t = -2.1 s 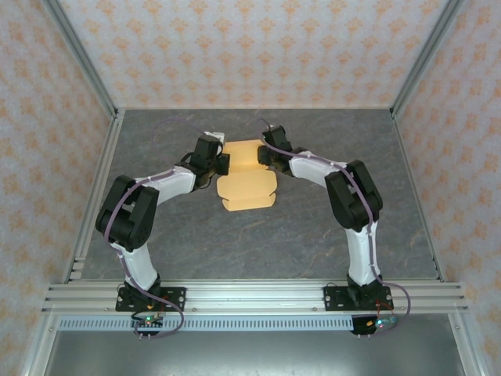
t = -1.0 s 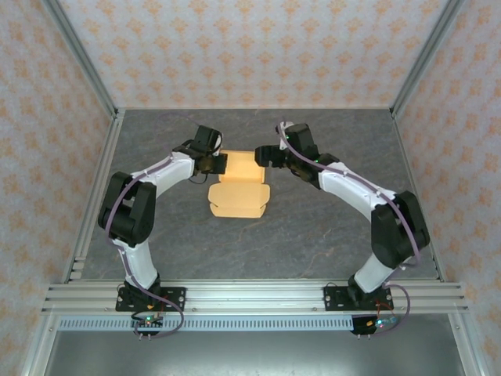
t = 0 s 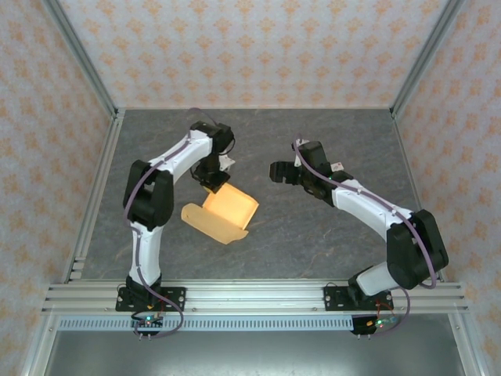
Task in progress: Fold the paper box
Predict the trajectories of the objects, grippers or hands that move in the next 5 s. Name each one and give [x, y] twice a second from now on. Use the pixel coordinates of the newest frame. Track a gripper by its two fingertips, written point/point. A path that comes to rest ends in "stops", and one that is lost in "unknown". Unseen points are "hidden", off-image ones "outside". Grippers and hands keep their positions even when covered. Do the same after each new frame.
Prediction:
yellow paper box: [222, 214] [228, 209] [231, 209] [232, 211] [237, 207] [239, 202] [245, 198] stops
robot's left gripper: [212, 192]/[213, 192] [218, 193]/[218, 193] [220, 196]/[220, 196] [221, 196]/[221, 196] [229, 189]/[229, 189] [241, 183]/[241, 183] [256, 183]/[256, 187] [257, 179]/[256, 191] [257, 166]/[258, 184] [237, 135]/[253, 149] [197, 192]/[216, 195]
robot's right gripper: [274, 169]/[297, 169] [278, 173]/[301, 174] [279, 175]/[302, 175] [279, 177]/[302, 177] [288, 177]/[311, 179] [310, 177]/[335, 181] [319, 176]/[344, 182] [319, 176]/[344, 182] [318, 176]/[343, 182] [275, 177]/[297, 176] [254, 172]/[273, 172]

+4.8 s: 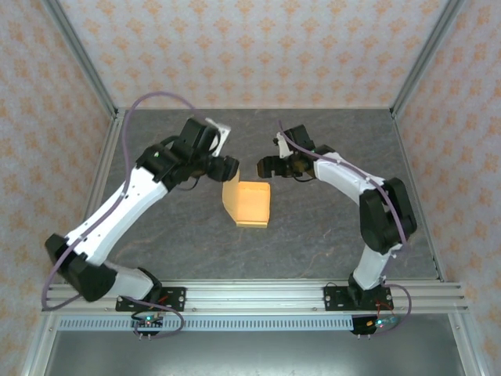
yellow paper box: [246, 197] [246, 197] [246, 197] [246, 197] [246, 194] [248, 189] [249, 185] [251, 180] stops
robot's left gripper: [214, 157]/[233, 165] [201, 218]/[217, 220] [230, 246]/[236, 249] [242, 243]/[246, 246] [240, 230]/[243, 232] [234, 219]/[237, 220] [222, 205]/[226, 207] [218, 196]/[224, 199] [215, 193]/[225, 198] [219, 193]/[232, 198] [215, 191]/[231, 196]
robot's right gripper: [261, 171]/[281, 170] [247, 176]/[264, 176] [252, 176]/[267, 177] [254, 178]/[267, 179] [253, 175]/[264, 177] [258, 179]/[268, 181] [260, 182]/[272, 186] [265, 185]/[279, 191] [280, 172]/[298, 179] [331, 163]/[350, 175] [325, 165]/[340, 175]

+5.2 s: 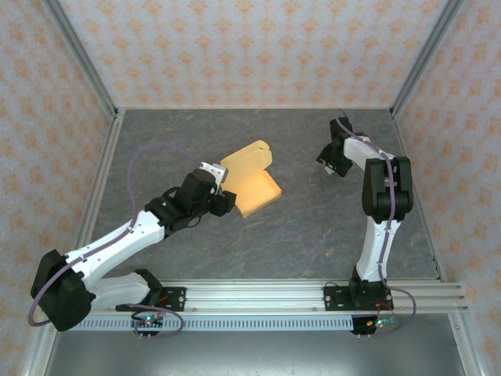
small white packet: [334, 168] [331, 168] hidden hidden [258, 190] stops
robot's left gripper: [216, 189]/[232, 195] [215, 190]/[231, 196] [204, 187]/[220, 189] [197, 189]/[214, 190] [196, 190]/[213, 191] [201, 188]/[217, 186] [212, 181]/[227, 181] [211, 182]/[227, 181] [212, 184]/[228, 184] [215, 176]/[227, 176] [210, 176]/[224, 177]
robot's right gripper: [324, 162]/[337, 171] [327, 166]/[334, 170] [291, 173]/[299, 174] [256, 188]/[264, 189] [252, 189]/[264, 191] [262, 161]/[281, 161] [268, 159]/[282, 154] [262, 157]/[273, 150] [262, 154]/[267, 150] stops

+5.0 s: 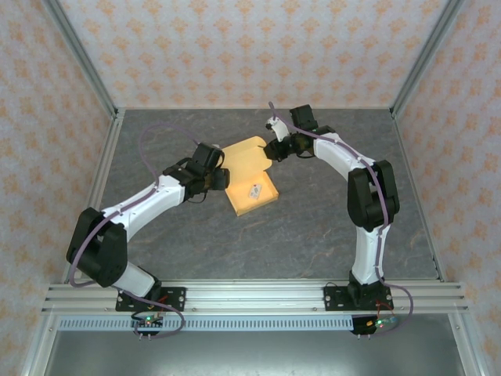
small white packet: [255, 191] [254, 191] [252, 191] [252, 190] [254, 190] [253, 190] [253, 188] [252, 185] [251, 182] [250, 182] hidden
robot's left gripper: [210, 176]/[224, 177] [210, 173]/[223, 173] [213, 169]/[224, 169] [205, 166]/[221, 167] [213, 159]/[221, 161] [211, 161]/[220, 163] [215, 164]/[218, 165] [218, 161]/[218, 161] [222, 161]/[222, 161] [221, 165]/[221, 165] [222, 170]/[222, 170]

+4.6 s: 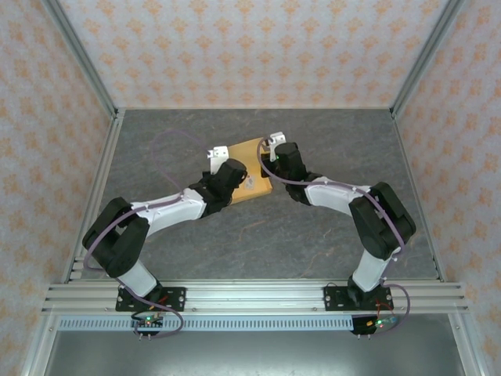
yellow paper box: [247, 171] [247, 175] [247, 180] [247, 185] [247, 187] stops
robot's left gripper: [221, 166]/[221, 166] [222, 173]/[222, 173] [222, 178]/[222, 178] [221, 183]/[221, 183] [217, 186]/[217, 186] [217, 187]/[217, 187] [217, 187]/[217, 187] [217, 187]/[217, 187] [218, 187]/[218, 187] stops
robot's right gripper: [265, 154]/[265, 154] [265, 160]/[265, 160] [266, 165]/[266, 165] [266, 171]/[266, 171] [263, 177]/[263, 177] [264, 176]/[264, 176] [263, 174]/[263, 174] [262, 172]/[263, 172] [263, 174]/[263, 174] [263, 176]/[263, 176] [264, 181]/[264, 181]

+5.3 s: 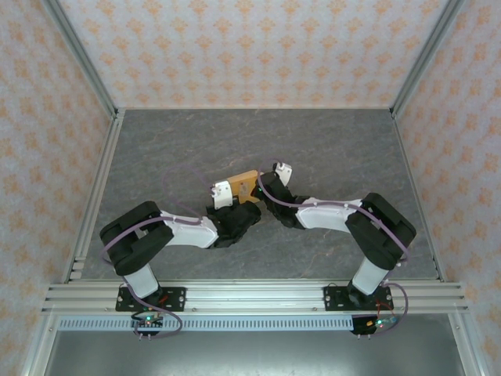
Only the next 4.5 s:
robot's left gripper: [218, 192]/[218, 192] [216, 195]/[218, 195] [209, 199]/[220, 197] [204, 204]/[222, 202] [203, 210]/[225, 211] [208, 213]/[232, 218] [206, 209]/[229, 217] [214, 173]/[232, 175] [225, 181]/[241, 184] [227, 187]/[242, 189]
robot's right gripper: [263, 181]/[263, 181] [261, 181]/[264, 182] [261, 183]/[264, 183] [261, 183]/[264, 184] [261, 183]/[265, 183] [262, 184]/[266, 185] [261, 184]/[266, 185] [262, 186]/[266, 186] [262, 186]/[266, 187] [271, 188]/[278, 188]

